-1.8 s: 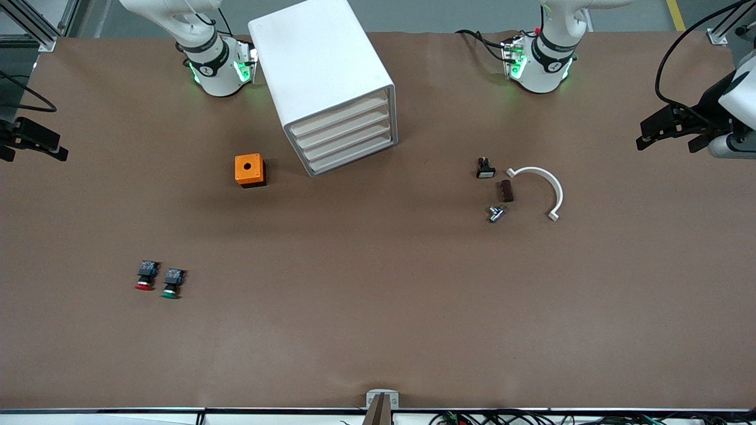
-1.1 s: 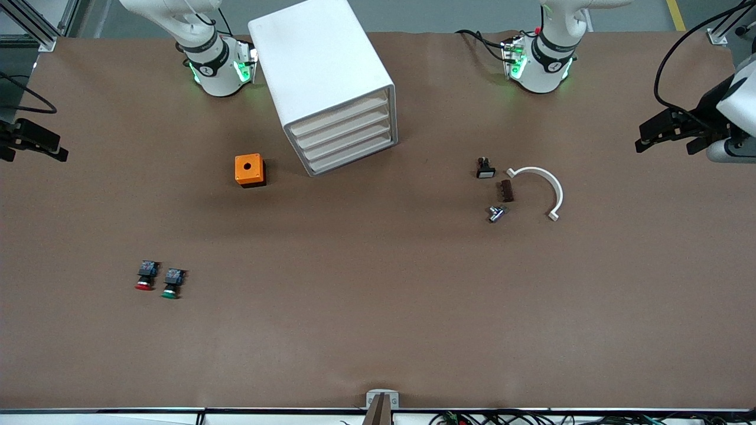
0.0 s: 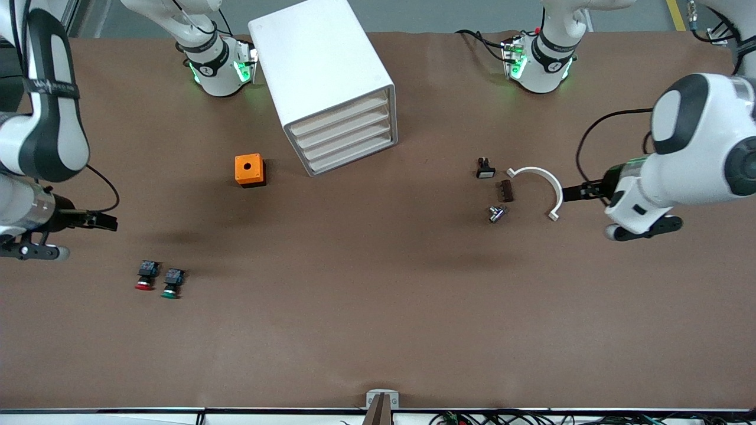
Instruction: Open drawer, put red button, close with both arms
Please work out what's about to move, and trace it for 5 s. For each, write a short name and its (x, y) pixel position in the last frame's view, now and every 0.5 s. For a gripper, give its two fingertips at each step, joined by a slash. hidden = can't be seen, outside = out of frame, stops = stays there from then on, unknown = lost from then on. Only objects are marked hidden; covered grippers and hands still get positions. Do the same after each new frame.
red push button: (147, 275) (147, 275) (147, 275) (146, 275) (145, 275) (147, 269) (150, 262) (167, 251) (186, 239) (206, 227) (229, 213)
white drawer: (330, 104) (330, 104) (330, 104) (330, 104) (330, 104) (330, 104) (330, 104) (331, 106) (332, 109) (334, 112) (345, 133)
robot's left gripper: (564, 195)/(602, 187) (478, 192)/(506, 170) (434, 189)/(452, 159) (408, 184)/(416, 156) (390, 164)/(392, 143) (375, 145)/(377, 132) (366, 129)/(367, 118) (363, 117)/(364, 111) (364, 113)/(364, 111) (370, 127)/(370, 124) (386, 152)/(386, 148)
robot's right gripper: (74, 224)/(113, 227) (104, 247)/(138, 250) (124, 259)/(154, 264) (128, 261)/(156, 266) (138, 264)/(150, 267) (140, 260)/(153, 262) (141, 251)/(153, 253) (154, 236)/(164, 238) (176, 223)/(185, 227) (202, 211)/(211, 217) (230, 192)/(240, 202)

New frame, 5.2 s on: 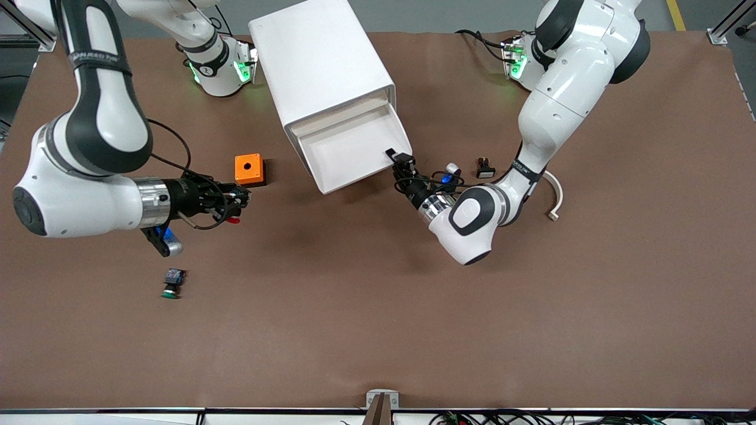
red push button: (236, 208) (264, 185) (295, 177) (331, 170) (351, 166) stops
robot's left gripper: (387, 154)/(387, 151) (387, 160)/(388, 150) (389, 180)/(397, 155) (397, 198)/(412, 169) (405, 205)/(428, 178) (413, 220)/(440, 197) (414, 230)/(445, 211) (405, 227)/(437, 211) (388, 217)/(420, 202) (371, 192)/(402, 180) (361, 179)/(392, 168)
robot's right gripper: (236, 187)/(246, 197) (269, 166)/(280, 178) (305, 156)/(313, 171) (349, 154)/(354, 168) (359, 152)/(363, 165) (360, 152)/(364, 166) (345, 147)/(355, 179) (275, 160)/(295, 191) (181, 184)/(212, 204) (104, 193)/(144, 201) (52, 187)/(97, 189)

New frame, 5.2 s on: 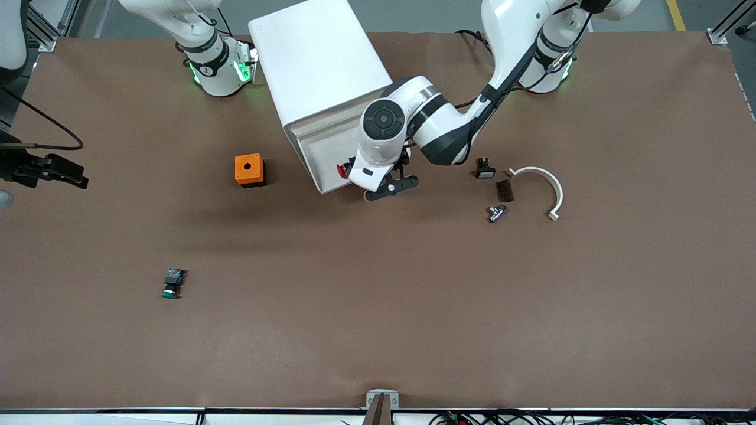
red push button: (353, 165) (353, 165) (352, 163) (344, 150) (336, 134) (333, 127) stops
white drawer: (348, 141) (348, 141) (347, 138) (340, 124) (332, 109) stops
robot's left gripper: (361, 178)/(392, 168) (368, 190)/(399, 179) (363, 184)/(394, 174) (350, 168)/(380, 157) (341, 151)/(369, 138) (337, 146)/(364, 131) (337, 151)/(364, 136) (374, 194)/(402, 173) (455, 195)/(490, 177) (529, 180)/(569, 172) (601, 161)/(642, 159)
robot's right gripper: (38, 183)/(84, 184) (16, 170)/(66, 172) (5, 164)/(56, 166) stops

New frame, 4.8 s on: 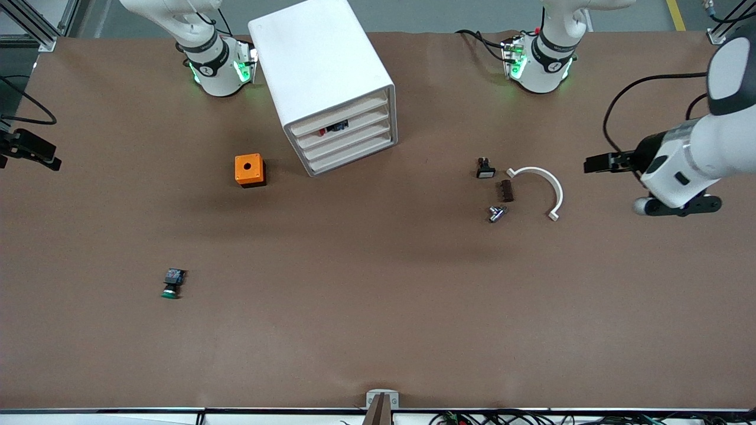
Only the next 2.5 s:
robot's left gripper: (585, 169)/(626, 166) (609, 162)/(650, 162) (636, 178)/(681, 177) (653, 162)/(701, 162) (646, 157)/(694, 156) (645, 157)/(693, 157)
robot's right gripper: (7, 164)/(57, 166) (6, 164)/(57, 166) (10, 166)/(60, 168) (11, 166)/(61, 168) outside/(44, 165) outside/(43, 164)

